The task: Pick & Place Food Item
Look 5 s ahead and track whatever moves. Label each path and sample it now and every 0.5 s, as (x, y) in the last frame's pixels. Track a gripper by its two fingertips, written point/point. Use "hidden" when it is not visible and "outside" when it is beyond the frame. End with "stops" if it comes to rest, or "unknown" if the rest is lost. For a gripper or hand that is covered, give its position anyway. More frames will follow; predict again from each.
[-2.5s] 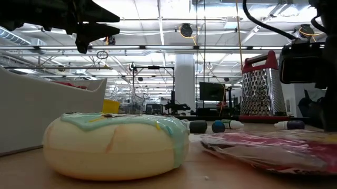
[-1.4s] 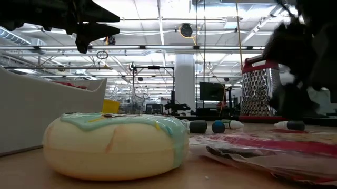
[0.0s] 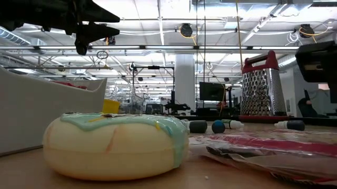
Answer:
red snack packet: (276, 155) (265, 147) (253, 138) (232, 96) (203, 27) (204, 16) (206, 20) (207, 24) (204, 31) (202, 35) (202, 34)
blue bottle: (219, 127) (218, 127) (218, 127) (216, 127) (212, 127) stops
robot's left gripper: (120, 31)/(120, 19) (120, 31)/(120, 20) (120, 32)/(120, 21) (120, 32)/(120, 21) (122, 31)/(122, 22) (158, 31)/(162, 17) outside outside outside (192, 6)/outside outside
robot's right gripper: outside outside/(296, 134) (314, 145)/(301, 138) (276, 84)/(276, 84) (230, 23)/(230, 23) (241, 12)/(241, 12) (246, 17)/(246, 17) (245, 16)/(245, 16) (237, 29)/(237, 29) stops

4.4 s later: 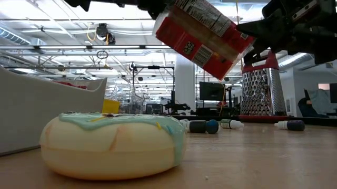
red snack packet: (202, 35) (202, 34) (202, 34) (202, 34) (201, 34) (135, 27) (68, 20) (25, 45) (25, 46) (22, 51) (19, 59)
white plastic bin: (48, 111) (48, 111) (48, 111) (48, 111) (48, 111) (48, 111) (48, 111) (41, 105) stops
robot's left gripper: (193, 0)/outside outside outside (187, 5)/outside outside outside outside (32, 11)/(32, 11) outside (39, 10)/outside (48, 14)/outside
robot's right gripper: (237, 29)/(237, 29) (237, 28)/(237, 28) (237, 26)/(237, 26) (237, 26)/(237, 26) (236, 26)/(236, 26) (236, 26)/(236, 26) (231, 30)/(231, 30) (231, 31)/(231, 31) (231, 32)/(231, 32) (231, 36)/(231, 36) (234, 33)/(233, 34)

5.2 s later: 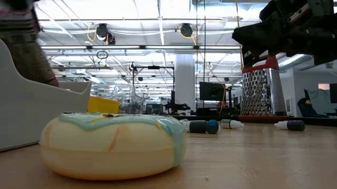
red snack packet: (17, 64) (17, 68) (18, 71) stops
toy donut with mint icing: (113, 146) (113, 146) (113, 146) (113, 146) (113, 146) (113, 146) (113, 146) (113, 146) (120, 135) (134, 99) (144, 20)
blue bottle: (212, 127) (212, 127) (212, 127) (212, 127) (212, 127) (212, 127) (212, 127) (213, 127) (216, 127) (219, 127) (222, 127)
robot's left gripper: (36, 31)/(22, 10) (51, 43)/(42, 30) (33, 42)/(15, 22) (56, 10)/outside (129, 27)/outside (153, 73)/(134, 44) (145, 113)/(135, 97) (147, 130)/(124, 121) (146, 136)/(129, 133) (153, 119)/(149, 116) (145, 22)/(144, 19)
robot's right gripper: (235, 32)/(233, 35) (235, 32)/(232, 35) (235, 32)/(232, 35) (235, 32)/(232, 35) (235, 32)/(232, 36) (235, 32)/(232, 36) (235, 31)/(232, 35) (235, 32)/(232, 36) (235, 33)/(232, 36) (235, 34)/(232, 37) (235, 38)/(232, 41)

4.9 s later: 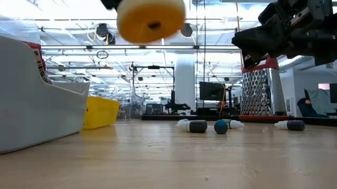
red snack packet: (18, 74) (18, 74) (18, 74) (18, 74) (19, 74) (15, 71) (9, 67) (9, 67) (9, 68) (8, 73) (6, 86)
toy donut with mint icing: (151, 17) (114, 34) (94, 66) (87, 79) (82, 98) (84, 99) (88, 101) stops
white plastic bin: (39, 101) (39, 101) (39, 101) (39, 101) (39, 101) (38, 101) (36, 101) (36, 101) (35, 101) (35, 102) (38, 108)
robot's left gripper: (156, 29)/(155, 26) (119, 36)/(119, 36) (98, 62)/(98, 63) (90, 73)/(90, 74) (84, 95)/(83, 96) (84, 94)/(83, 100) (97, 78)/(93, 86) (111, 38)/(107, 36) (35, 30)/outside (15, 96)/outside (58, 96)/(43, 87)
robot's right gripper: (235, 36)/(232, 40) (235, 39)/(232, 43) (235, 41)/(232, 44) (233, 43)/(230, 46) stops

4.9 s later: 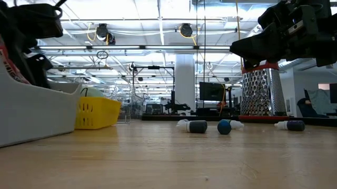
red snack packet: (6, 84) (6, 94) stops
purple bottle with white cap: (290, 125) (290, 125) (290, 125) (290, 125) (288, 125) (286, 125) (273, 115) (234, 68) (223, 45) (219, 30) (218, 27)
robot's left gripper: (50, 96)/(33, 87) (69, 62)/(44, 34) outside (89, 30)/(82, 13) (93, 43)/(92, 33) (95, 34)/(95, 21) (95, 34)/(95, 20) (102, 37)/(104, 22) (124, 33)/(126, 19) (181, 22)/(185, 7) (213, 24)/(221, 7)
robot's right gripper: (233, 45)/(230, 48) (233, 45)/(230, 48) (237, 21)/(233, 26) (252, 66)/(247, 71) (283, 115)/(282, 115) (293, 127)/(291, 127) (274, 116)/(273, 116) (231, 65)/(229, 66) (224, 44)/(223, 45) (220, 32)/(218, 34) (218, 31)/(216, 34)

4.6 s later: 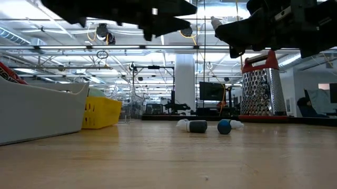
purple bottle with white cap: (218, 27) (218, 27) (218, 26) (217, 26) (217, 27) (213, 9) (174, 37) (135, 66) (112, 83) hidden hidden
robot's left gripper: (190, 24)/(196, 10) (214, 26)/(223, 9) (214, 28)/(221, 14) (217, 24)/(219, 18) (216, 25)/(219, 19) (211, 5)/(212, 3) (164, 22)/(165, 20) (117, 71)/(118, 70) (112, 82)/(115, 80) (108, 85)/(116, 81) (107, 85)/(119, 80)
robot's right gripper: (220, 31)/(217, 33) (218, 30)/(216, 33) (219, 29)/(217, 32) (219, 29)/(217, 32) (219, 30)/(217, 32) (221, 28)/(216, 34) (223, 30)/(216, 40) (223, 32)/(216, 42) (223, 33)/(216, 42) (226, 41)/(218, 52) (240, 103)/(240, 105)

